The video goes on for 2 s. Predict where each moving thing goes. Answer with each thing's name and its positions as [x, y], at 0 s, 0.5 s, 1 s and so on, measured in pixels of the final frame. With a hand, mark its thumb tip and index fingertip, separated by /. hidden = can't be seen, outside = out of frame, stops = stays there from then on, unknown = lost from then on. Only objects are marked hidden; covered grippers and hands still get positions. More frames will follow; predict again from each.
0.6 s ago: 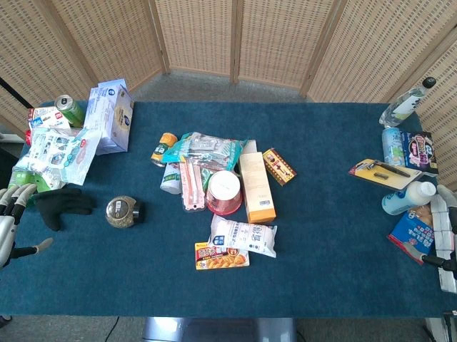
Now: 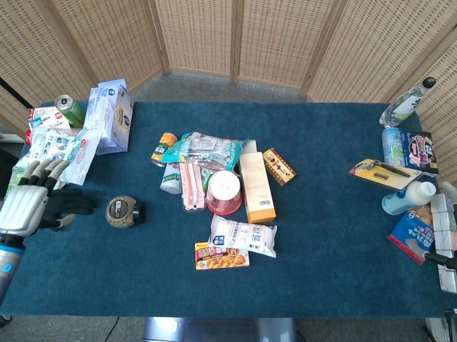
left robot hand: [74, 216]/[68, 162] [119, 177]/[126, 128] [152, 164]/[164, 118] [181, 163]/[197, 119] [199, 162]/[213, 136]
right robot hand: [407, 240]/[444, 183] [413, 237]/[453, 182] [419, 235]/[456, 182] [421, 234]/[456, 182] [424, 234]/[456, 182]

